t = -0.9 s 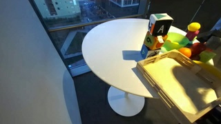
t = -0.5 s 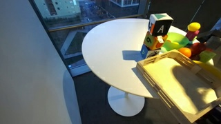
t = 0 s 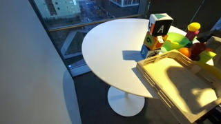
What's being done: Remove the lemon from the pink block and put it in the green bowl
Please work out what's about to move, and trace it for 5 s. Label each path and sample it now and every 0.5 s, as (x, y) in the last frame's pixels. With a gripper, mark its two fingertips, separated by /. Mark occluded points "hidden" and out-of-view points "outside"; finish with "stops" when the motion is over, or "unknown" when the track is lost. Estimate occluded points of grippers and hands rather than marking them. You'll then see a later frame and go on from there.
black robot gripper: outside outside outside (204, 8)/(215, 2) (201, 11)/(212, 6) (197, 16)/(209, 12) (196, 21)/(206, 16) (195, 25)/(204, 20) (193, 27)/(202, 22) (192, 29)/(199, 24) (190, 30)/(197, 24)

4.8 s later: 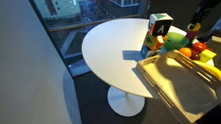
yellow lemon: (194, 27) (193, 27) (192, 26) (191, 28) (188, 32) (183, 39) (179, 40) (174, 41) stops
black robot gripper: (191, 30)/(198, 24) (189, 29)/(197, 24) (188, 29)/(196, 24) (186, 30)/(194, 25) (183, 35)/(191, 30) (180, 38)/(188, 35) (181, 40)/(191, 35) (184, 40)/(196, 34) (193, 39)/(206, 33) (204, 35)/(216, 30) outside

